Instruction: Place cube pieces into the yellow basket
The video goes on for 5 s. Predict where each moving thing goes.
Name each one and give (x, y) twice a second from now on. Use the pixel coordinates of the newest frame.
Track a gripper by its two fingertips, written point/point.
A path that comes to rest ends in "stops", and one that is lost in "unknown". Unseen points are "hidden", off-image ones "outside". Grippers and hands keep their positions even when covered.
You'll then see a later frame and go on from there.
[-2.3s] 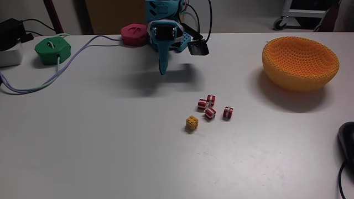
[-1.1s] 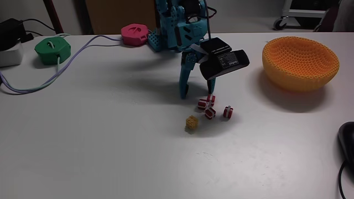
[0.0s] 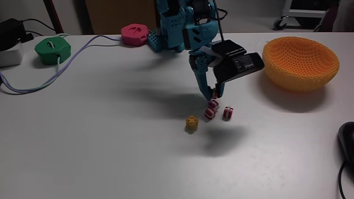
red and white cube: (215, 93) (259, 66) (294, 49) (293, 70) stops
red and white cube: (213, 105) (213, 105) (213, 105) (213, 105) (213, 105) (213, 105) (222, 91) (280, 49) (296, 51) (298, 65) (299, 70)
red and white cube: (210, 113) (210, 113) (210, 113) (210, 113) (210, 113) (211, 113) (217, 115) stops
teal gripper: (210, 101)/(219, 98) (254, 75)/(265, 67) (281, 56)/(296, 45) (241, 70)/(266, 59) (202, 96)/(225, 90) (202, 111)/(222, 104) (217, 99)/(227, 96) (279, 58)/(286, 55) (261, 69)/(274, 64) (221, 95)/(241, 89) (205, 112)/(228, 105)

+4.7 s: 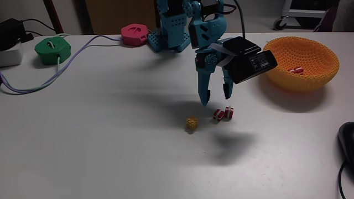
red and white cube: (218, 115) (218, 115) (218, 115) (222, 104) (271, 61) (293, 50) (291, 63) (293, 66) stops
red and white cube: (229, 113) (229, 113) (231, 117) (231, 117) (231, 117) (231, 117) (231, 117) (231, 117) (232, 116) (247, 101) (292, 53)
teal gripper: (205, 106)/(227, 99) (206, 116)/(228, 109) (209, 123)/(226, 116) (216, 110)/(228, 106) (266, 68)/(277, 62) (289, 54)/(304, 42) (270, 72)/(290, 57) (230, 105)/(253, 95) (219, 122)/(238, 114) (242, 107)/(252, 102) (286, 55)/(299, 46)

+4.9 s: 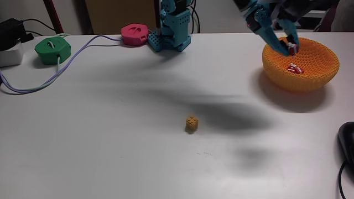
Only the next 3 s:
red and white cube: (292, 49) (294, 68) (299, 68) stops
yellow cube: (192, 123) (192, 123) (192, 123) (192, 123) (192, 124) (204, 116) (272, 49)
teal gripper: (287, 56)/(298, 49) (284, 51)/(306, 35) (212, 93)/(240, 85) (194, 114)/(220, 108) (183, 131)/(209, 128) (197, 124)/(210, 122) (267, 59)/(278, 53)

